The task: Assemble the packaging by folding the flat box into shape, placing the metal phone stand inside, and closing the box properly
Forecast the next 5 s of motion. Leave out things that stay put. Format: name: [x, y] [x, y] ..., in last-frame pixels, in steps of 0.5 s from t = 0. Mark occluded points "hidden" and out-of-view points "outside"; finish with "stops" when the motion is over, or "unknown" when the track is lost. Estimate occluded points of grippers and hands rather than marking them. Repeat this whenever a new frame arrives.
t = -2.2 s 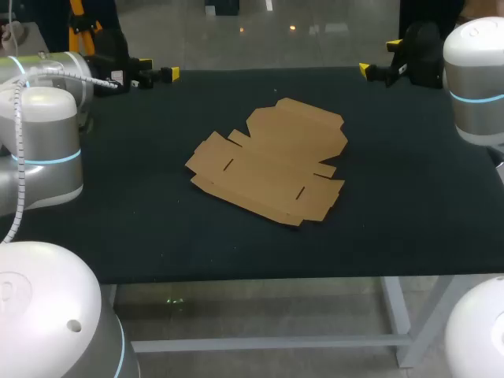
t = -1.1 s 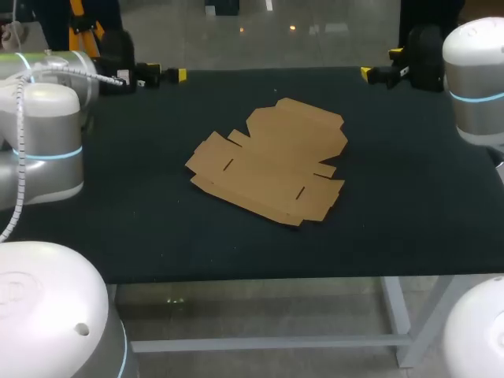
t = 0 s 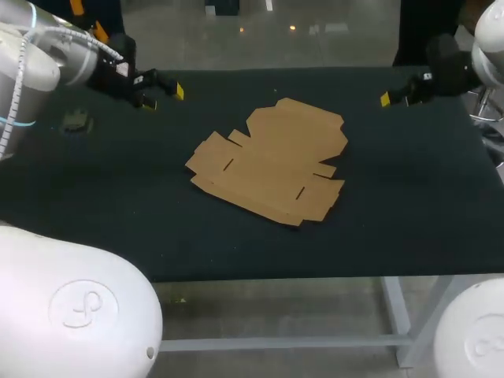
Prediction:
robot's left gripper: [163, 98] [163, 97] [169, 104] [171, 116] [170, 120] [175, 124] [186, 130] [192, 138] [197, 146] [201, 150] [193, 150]
robot's right gripper: [400, 101] [398, 101] [391, 119] [393, 136] [394, 139] [383, 144] [380, 149] [374, 153] stops

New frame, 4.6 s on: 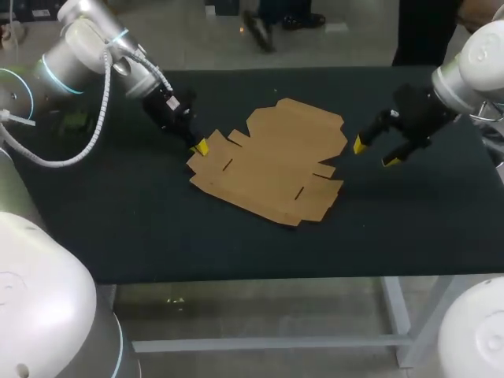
flat brown cardboard box: [272, 164] [265, 161] [260, 163] [257, 165] [257, 165] [257, 165] [260, 166] [259, 167] [256, 169] [254, 171] [253, 177]
robot's left gripper: [201, 148] [191, 152] [181, 167] [176, 164] [174, 150] [183, 151] [187, 158] [183, 159] [179, 168] [179, 176] [177, 181]

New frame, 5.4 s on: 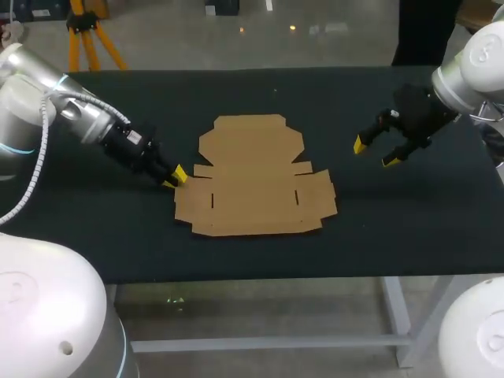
robot's left gripper: [177, 180] [183, 181] [182, 186] [184, 190] [180, 192] [174, 178] [154, 147] [149, 133] [155, 139] [161, 143] [166, 145]
robot's right gripper: [375, 155] [375, 155] [375, 155] [375, 155] [375, 155] [375, 155] [375, 155] [374, 145] [362, 133] [356, 136] [348, 139]

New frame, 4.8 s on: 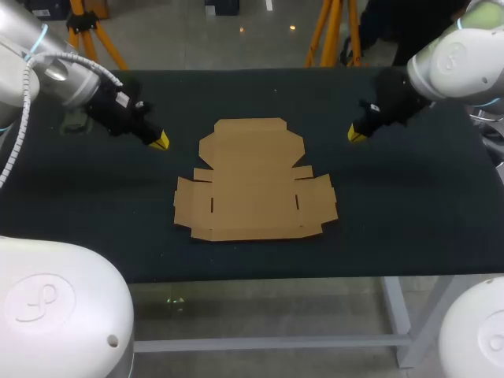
robot's left gripper: [162, 142] [173, 152] [179, 161] [181, 159] [183, 159] [182, 163] [183, 171] [188, 172] [188, 173] [190, 172] [194, 171]
robot's right gripper: [355, 137] [341, 147] [336, 157] [332, 155] [322, 159] [323, 163] [322, 166] [320, 169] [316, 171] [314, 168] [313, 166]

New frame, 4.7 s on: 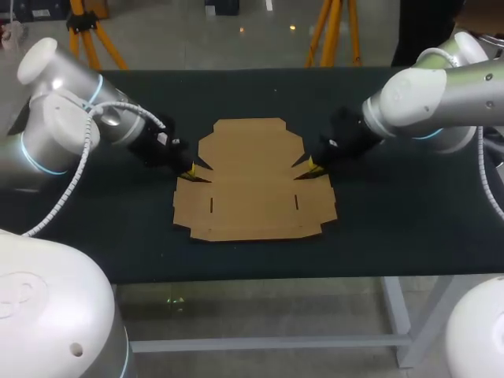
robot's left gripper: [191, 172] [196, 170] [199, 169] [204, 167] [211, 166] [216, 168] [220, 172] [220, 167] [209, 157] [201, 162] [196, 170]
robot's right gripper: [314, 168] [310, 166] [306, 164] [300, 163] [293, 163] [289, 166] [287, 170] [289, 166] [311, 160] [323, 159] [340, 162]

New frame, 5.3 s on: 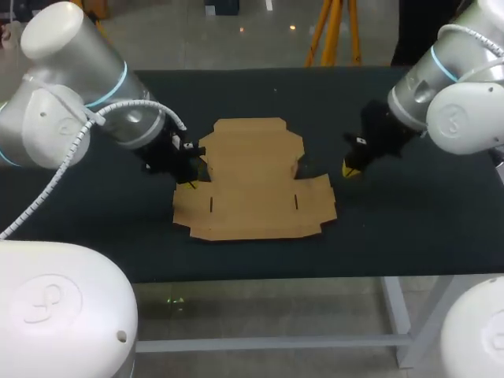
robot's left gripper: [193, 182] [184, 206] [171, 230] [172, 238] [180, 238] [185, 237] [186, 238] [187, 240] [192, 236] [193, 227] [203, 226]
robot's right gripper: [350, 172] [359, 196] [357, 215] [346, 225] [332, 226] [326, 225] [329, 227] [326, 230] [322, 227] [320, 225] [315, 223]

